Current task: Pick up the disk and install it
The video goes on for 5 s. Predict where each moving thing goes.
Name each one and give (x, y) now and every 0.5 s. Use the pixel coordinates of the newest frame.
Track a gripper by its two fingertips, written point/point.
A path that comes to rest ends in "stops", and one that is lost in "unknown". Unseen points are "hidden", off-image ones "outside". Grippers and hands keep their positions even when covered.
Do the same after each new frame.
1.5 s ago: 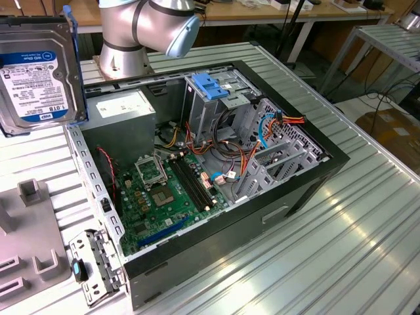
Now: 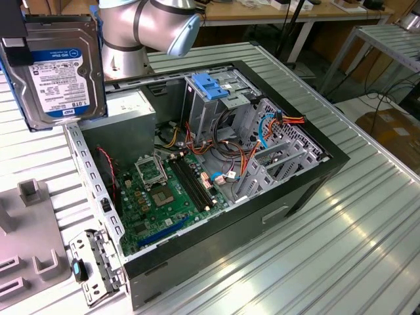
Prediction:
hard disk in blue caddy: (58, 73) (65, 72) (73, 72) (80, 71) (88, 71) (104, 70) (120, 70) (134, 69) (146, 67) (157, 66) (165, 65)
gripper: (24, 56)/(28, 68) (32, 55)/(36, 67) (43, 54)/(47, 66) (57, 52)/(62, 64) (63, 54)/(68, 66) (74, 55)/(80, 67) (96, 53)/(102, 65) (113, 52)/(120, 63) (124, 51)/(131, 61) (135, 50)/(142, 60) (144, 49)/(152, 59)

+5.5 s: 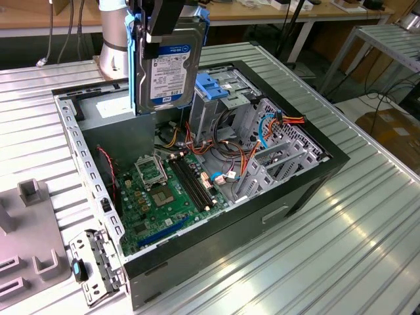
hard disk in blue caddy: (166, 65) (166, 65) (167, 66) (168, 67) (170, 70) (176, 74) (183, 79) (188, 81) (192, 84) (195, 87) (198, 89)
gripper: (144, 49)/(152, 59) (145, 49)/(152, 59) (145, 50)/(153, 60) (147, 51)/(154, 62) (148, 53)/(156, 64) (150, 55)/(157, 66) (165, 60)/(173, 71) (169, 63)/(178, 74) (171, 66)/(180, 77) (174, 69)/(183, 81) (177, 72)/(187, 84)

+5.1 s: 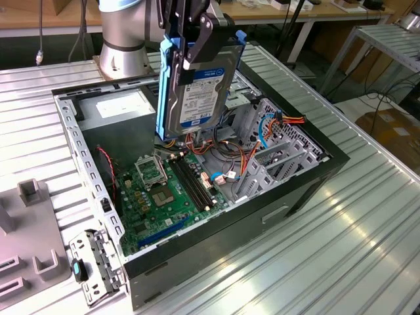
hard disk in blue caddy: (198, 90) (202, 93) (207, 96) (214, 97) (221, 99) (228, 100) (232, 104) (236, 107) (240, 110) stops
gripper: (178, 73)/(187, 85) (181, 76)/(191, 89) (185, 80)/(195, 93) (199, 78)/(209, 90) (205, 79)/(216, 91) (211, 84)/(221, 97) (216, 90)/(227, 102) (221, 93)/(232, 105) stops

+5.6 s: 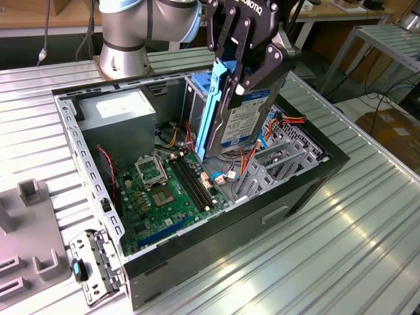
hard disk in blue caddy: (241, 110) (254, 107) (264, 105) (269, 107) (275, 108) (279, 108) (282, 109) (282, 109) (284, 109) (286, 108) (288, 111)
gripper: (225, 92)/(236, 105) (240, 89)/(252, 101) (252, 87)/(263, 99) (259, 89)/(271, 101) (263, 92)/(275, 103) (270, 91)/(282, 102) (272, 92)/(284, 103) (272, 92)/(284, 103) (273, 92)/(284, 103) (276, 92)/(288, 103) (279, 94)/(291, 105)

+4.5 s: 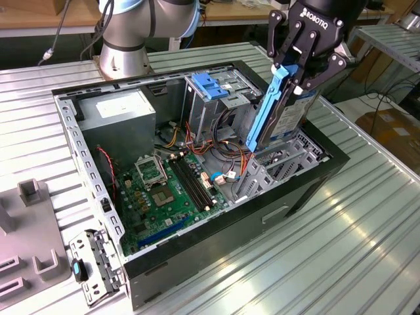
hard disk in blue caddy: (286, 108) (288, 111) (289, 113) (291, 116) (292, 117) (292, 121) (291, 123) (291, 123) (291, 125) (291, 126) (290, 128)
gripper: (276, 92)/(288, 103) (279, 94)/(291, 105) (282, 98)/(294, 109) (282, 99)/(294, 110) (284, 102)/(296, 113) (284, 105)/(295, 116) (285, 107)/(297, 118) (285, 108)/(297, 119) (285, 108)/(296, 119) stops

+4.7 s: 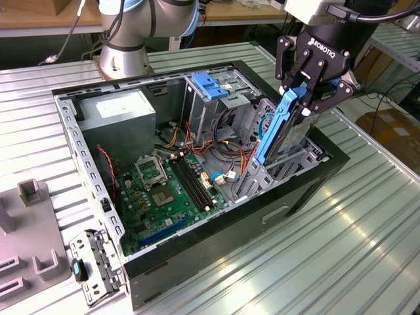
hard disk in blue caddy: (291, 126) (289, 129) (287, 132) (285, 135) (283, 139) (280, 144) (278, 148) (276, 151) (275, 154) (267, 171) (267, 171)
gripper: (284, 110)/(295, 121) (283, 112)/(294, 123) (281, 116)/(292, 126) (279, 119)/(290, 130) (276, 124)/(287, 135) (274, 129)/(284, 139) (271, 134)/(281, 145) (269, 138)/(279, 148) stops

